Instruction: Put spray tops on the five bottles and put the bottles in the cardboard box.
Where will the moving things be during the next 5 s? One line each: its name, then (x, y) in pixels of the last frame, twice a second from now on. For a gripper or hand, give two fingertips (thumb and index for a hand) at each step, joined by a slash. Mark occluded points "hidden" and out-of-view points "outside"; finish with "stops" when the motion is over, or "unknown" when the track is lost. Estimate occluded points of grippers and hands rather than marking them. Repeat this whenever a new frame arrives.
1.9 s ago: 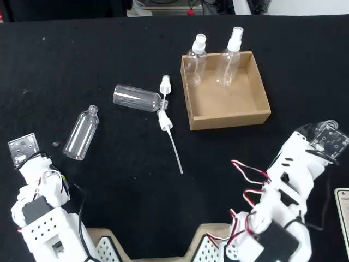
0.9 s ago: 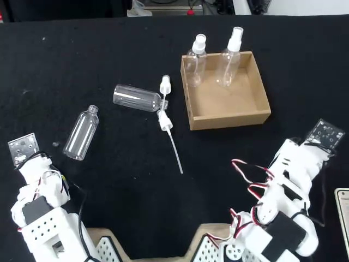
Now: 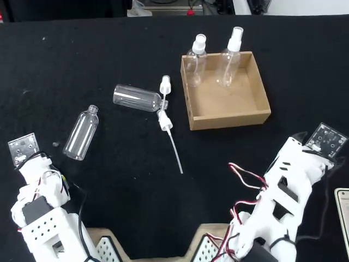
clear plastic bottle: hidden hidden hidden hidden (321, 136) (257, 127) (177, 146) (159, 155) stops
white spray top: hidden hidden hidden hidden hidden hidden hidden hidden (81, 121) (87, 109) (95, 99)
left gripper: (34, 164)/(44, 160) (34, 164)/(44, 160) (34, 164)/(44, 160) (34, 164)/(44, 160) (34, 164)/(44, 160) (34, 164)/(44, 160) (34, 163)/(44, 160) (46, 154)/(56, 152) (77, 127)/(88, 126) (82, 106)/(97, 105) (89, 96)/(105, 92)
right gripper: (306, 132)/(326, 146) (300, 139)/(320, 152) (301, 138)/(321, 151) (304, 135)/(323, 148) (311, 122)/(332, 135) (241, 115)/(268, 117) (159, 141)/(182, 129) (141, 153)/(163, 138) (143, 158)/(164, 142) stops

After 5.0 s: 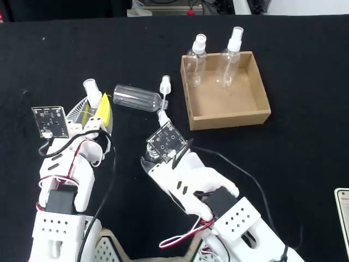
clear plastic bottle: (158, 157) (159, 154) (159, 150) (159, 149) (159, 149) (159, 148) (159, 148) (159, 147) (159, 147) (161, 146) (163, 147)
white spray top: (95, 99) (97, 92) (99, 94) (106, 91) (100, 86) (104, 87) (116, 91) (128, 96) (134, 99) (143, 107) hidden
left gripper: (89, 96)/(105, 92) (91, 87)/(107, 84) (93, 91)/(110, 87) (98, 86)/(117, 83) (89, 81)/(111, 77) (93, 82)/(116, 78) (105, 86)/(128, 83) (118, 91)/(140, 89) (125, 95)/(146, 94) (134, 100)/(156, 101) (147, 108)/(168, 113)
right gripper: (142, 157)/(163, 141) (142, 154)/(164, 138) (141, 146)/(164, 130) (141, 145)/(164, 129) (141, 145)/(164, 129) (141, 144)/(164, 128) (141, 143)/(163, 127) (141, 142)/(162, 126) (141, 142)/(161, 126) (143, 140)/(162, 124) (145, 141)/(165, 126)

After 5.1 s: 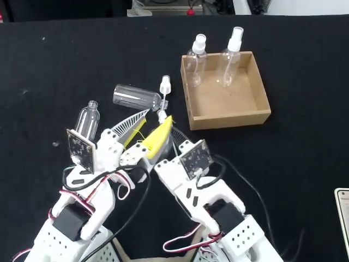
clear plastic bottle: (163, 147) (170, 147) (201, 129) (240, 101) (256, 76) (254, 72) (249, 74) (247, 73) (247, 73) (247, 75) (247, 77)
white spray top: hidden (166, 137) (202, 120) (245, 93) (262, 59) (260, 54) (254, 56) (253, 55) (252, 55) (252, 58) (252, 60)
left gripper: (150, 109)/(171, 115) (123, 101)/(143, 104) (106, 103)/(125, 102) (109, 109)/(128, 108) stops
right gripper: (145, 142)/(165, 126) (152, 141)/(173, 128) (185, 119)/(211, 110) (225, 86)/(253, 83) (245, 62)/(269, 63) (244, 57)/(267, 60) (240, 61)/(262, 64) stops
human hand: outside outside outside outside outside outside (289, 261)/(292, 256) (296, 261)/(299, 246) (296, 261)/(299, 243) (292, 261)/(293, 247) (291, 261)/(292, 253)

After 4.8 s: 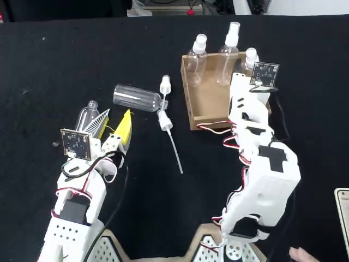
clear plastic bottle: (246, 76) (247, 77) (247, 79) (253, 75) (258, 70) (255, 67) (252, 66) (252, 65) (251, 65) (251, 63) (250, 61)
white spray top: (251, 59) (252, 61) (252, 62) (266, 61) (275, 56) (272, 54) (269, 52) (268, 49) (267, 46) (267, 44) (267, 42)
right gripper: (238, 59)/(260, 62) (239, 60)/(260, 64) (240, 62)/(261, 65) (248, 59)/(268, 66) (254, 52)/(272, 63) (251, 50)/(270, 61) (247, 50)/(267, 60) (246, 50)/(265, 58) (244, 49)/(264, 57) (244, 48)/(263, 55) (244, 46)/(263, 54)
human hand: (289, 261)/(290, 249) (293, 261)/(296, 259) (298, 261)/(301, 254) (297, 261)/(300, 253) (298, 261)/(301, 250) (294, 261)/(298, 249) (292, 261)/(295, 248) (292, 261)/(296, 245) (293, 261)/(298, 241) (291, 261)/(296, 237) (287, 260)/(291, 232)

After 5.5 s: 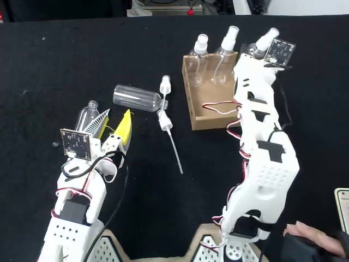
clear plastic bottle: (250, 59) (249, 59) (249, 60) (249, 60) (248, 61) (249, 63) (252, 64) (254, 64) (254, 64) (255, 65) (257, 67)
white spray top: (267, 40) (263, 39) (261, 37) (260, 38) (259, 39) (261, 41) (266, 42) (270, 43) (270, 43) (272, 45) (276, 48)
right gripper: (244, 44)/(263, 52) (243, 44)/(263, 51) (242, 44)/(263, 50) (242, 45)/(263, 50) (241, 46)/(262, 51) (242, 47)/(264, 52) (243, 47)/(268, 53) (244, 47)/(273, 54) (244, 47)/(276, 56) (244, 51)/(276, 58) (244, 54)/(276, 60)
human hand: (282, 259)/(286, 227) (285, 259)/(288, 226) (285, 259)/(288, 226) (283, 260)/(286, 227) (281, 260)/(282, 227) (279, 260)/(279, 227) (280, 261)/(280, 228) (280, 261)/(280, 230) (282, 261)/(282, 232) (285, 261)/(284, 235) (288, 261)/(287, 237)

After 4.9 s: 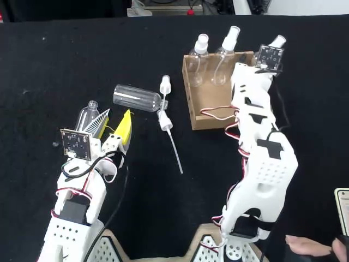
clear plastic bottle: (256, 66) (259, 70) (256, 68) (252, 66) (252, 62) (255, 57) (255, 56) (253, 56) (252, 58) stops
white spray top: (274, 46) (281, 53) (274, 48) (266, 43) (261, 37) (262, 31) (261, 29) (260, 29) (260, 31) stops
right gripper: (244, 54)/(276, 60) (244, 55)/(275, 61) (243, 56)/(271, 60) (242, 56)/(266, 60) (242, 54)/(264, 57) (243, 47)/(266, 52) (243, 45)/(265, 50) (242, 46)/(264, 51) (240, 48)/(263, 52) stops
human hand: (287, 261)/(286, 237) (289, 261)/(288, 237) (289, 261)/(290, 237) (289, 261)/(291, 237) (288, 261)/(291, 233) (288, 260)/(292, 225) (286, 259)/(289, 222) (282, 258)/(285, 222) (281, 261)/(282, 228) (281, 261)/(281, 229) (281, 261)/(281, 231)

